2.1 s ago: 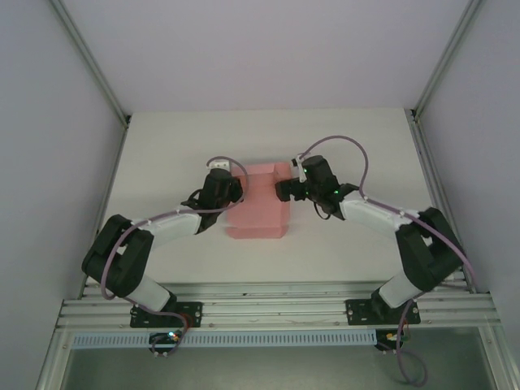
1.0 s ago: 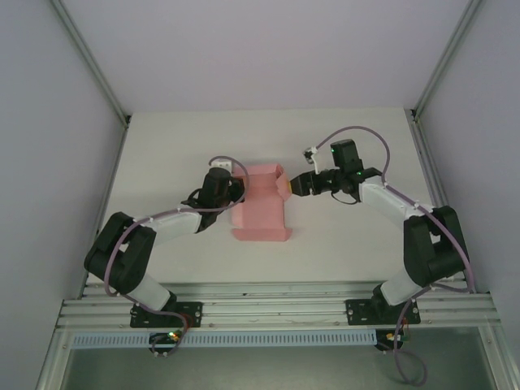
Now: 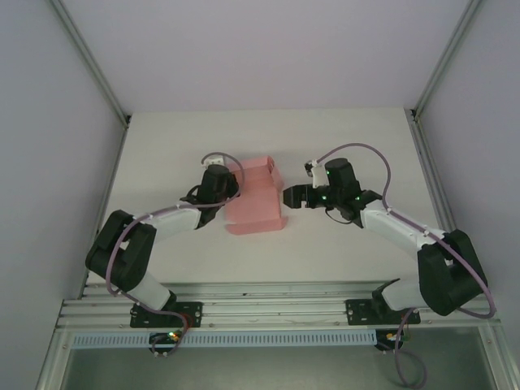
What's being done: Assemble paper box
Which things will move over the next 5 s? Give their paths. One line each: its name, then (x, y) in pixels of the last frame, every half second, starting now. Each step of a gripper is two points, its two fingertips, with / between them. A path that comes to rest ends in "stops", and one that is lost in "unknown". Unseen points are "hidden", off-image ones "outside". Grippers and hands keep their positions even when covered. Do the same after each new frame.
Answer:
pink paper box: (254, 196) (254, 190) (256, 186) (260, 188) (262, 195) (265, 198) (272, 193) (274, 193) (271, 193) (262, 198) (250, 207)
robot's left gripper: (232, 176)/(233, 175) (232, 172)/(233, 172) (232, 168)/(233, 168) (238, 168)/(239, 168) (244, 174)/(245, 174) (244, 174)/(245, 174) (247, 171)/(248, 171) (244, 174)/(245, 174) (242, 175)/(243, 174) (235, 174)/(237, 173) (241, 176)/(242, 177)
robot's right gripper: (281, 194)/(298, 192) (274, 197)/(284, 196) (283, 196)/(283, 196) (293, 185)/(306, 182) (294, 181)/(304, 175) (278, 187)/(288, 178) (286, 164)/(290, 163) (293, 157)/(295, 157) (290, 157)/(296, 156) (271, 175)/(297, 165) (323, 168)/(350, 169)

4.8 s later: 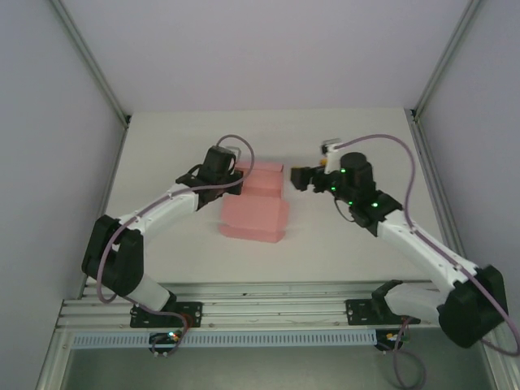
pink paper box: (256, 202) (240, 213) (244, 215) (250, 211) (250, 209) (250, 205) (264, 198) (275, 193) (275, 193) (275, 193) (271, 183)
robot's left gripper: (238, 175)/(239, 175) (250, 178)/(250, 179) (264, 182)/(261, 198) (243, 141)/(259, 168) (196, 167)/(225, 166) (187, 172)/(216, 168) (184, 164)/(213, 158) (211, 161)/(237, 165) (247, 169)/(258, 178) (250, 175)/(251, 175) (250, 160)/(250, 160)
robot's right gripper: (293, 166)/(320, 160) (333, 186)/(360, 190) (337, 191)/(364, 196) (319, 193)/(346, 193) (259, 198)/(275, 184) (264, 195)/(266, 193) (296, 201)/(296, 201) (286, 193)/(312, 195) (290, 174)/(309, 167) (296, 170)/(298, 169) (294, 161)/(294, 161)

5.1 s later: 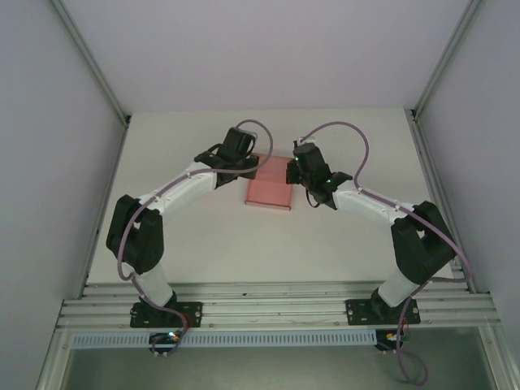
pink paper box: (271, 181) (271, 187) (272, 193) (273, 199) (275, 201) (275, 198) (273, 197) (270, 194) (266, 191) (266, 190) (272, 186)
robot's left gripper: (250, 161)/(250, 161) (250, 172)/(250, 172) (252, 200)/(253, 200) (238, 200)/(263, 209) (220, 184)/(249, 187) (241, 196)/(260, 193) (253, 191)/(259, 189) (254, 188)/(255, 187) (247, 188)/(247, 188) (246, 188)/(247, 187) (236, 166)/(256, 168)
robot's right gripper: (293, 162)/(293, 162) (292, 170)/(292, 170) (295, 197)/(295, 197) (297, 199)/(297, 199) (299, 205)/(299, 205) (298, 208)/(300, 207) (293, 219)/(315, 213) (294, 193)/(322, 193) (280, 188)/(302, 196) (276, 181)/(283, 186) (284, 178)/(290, 183)

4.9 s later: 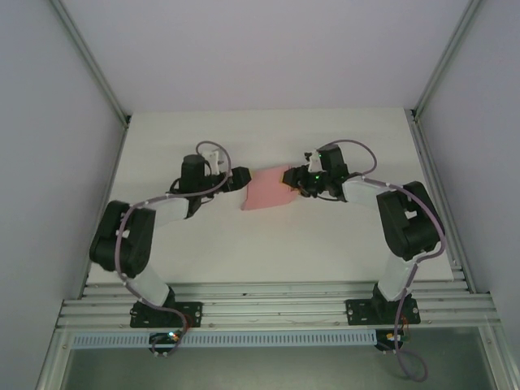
pink paper box: (269, 188) (286, 180) (288, 185) (285, 185) (278, 189) (270, 202) (267, 210) stops
robot's left gripper: (236, 175)/(253, 171) (264, 178)/(280, 205) (266, 175)/(276, 202) (270, 181)/(275, 195) (267, 184)/(271, 197) (256, 197)/(258, 208) (255, 205)/(258, 216) (256, 204)/(259, 215) (256, 204)/(258, 215) (256, 204)/(259, 215) (258, 199)/(262, 212)
robot's right gripper: (281, 179)/(287, 184) (295, 174)/(300, 182) (295, 180)/(299, 190) (295, 179)/(299, 192) (311, 165)/(323, 188) (316, 174)/(335, 175) (287, 189)/(298, 179) (286, 196)/(293, 189) (288, 194)/(288, 194) stops

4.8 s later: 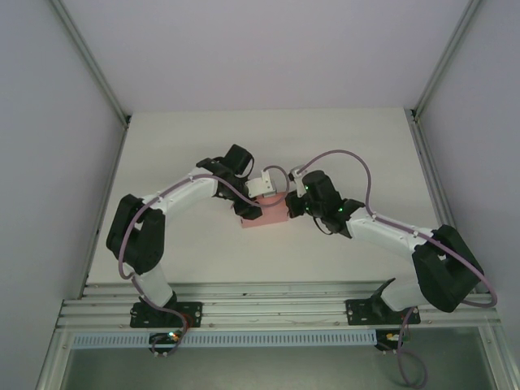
robot's left gripper: (258, 199)/(262, 212) (259, 198)/(262, 211) (259, 197)/(262, 210) (258, 188)/(266, 212) (241, 179)/(257, 198) (228, 202)/(238, 207) (230, 206)/(237, 209) (234, 201)/(234, 201) (236, 199)/(236, 199) (239, 202)/(239, 202) (238, 204)/(243, 205)

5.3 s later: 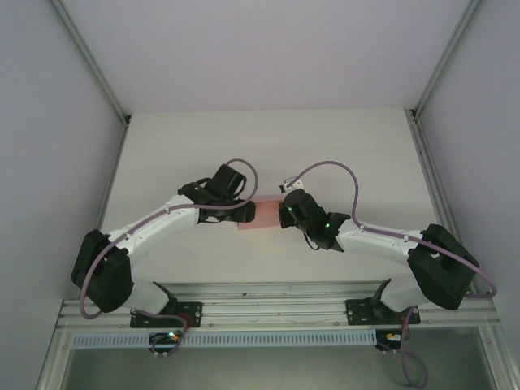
robot's left gripper: (235, 209)/(252, 211) (231, 213)/(245, 215) (235, 211)/(246, 212) (234, 209)/(245, 210) (223, 193)/(238, 192) (231, 200)/(242, 199) (243, 194)/(243, 194) (244, 193)/(244, 193) (229, 188)/(252, 190) (158, 180)/(185, 168) (148, 195)/(174, 180)
robot's right gripper: (282, 202)/(282, 202) (277, 206)/(285, 204) (271, 211)/(291, 202) (280, 191)/(303, 187) (280, 201)/(298, 200) (280, 204)/(296, 204) (282, 201)/(292, 202) (282, 203)/(287, 203) (271, 202)/(290, 198) (254, 211)/(266, 187) (257, 220)/(263, 197)

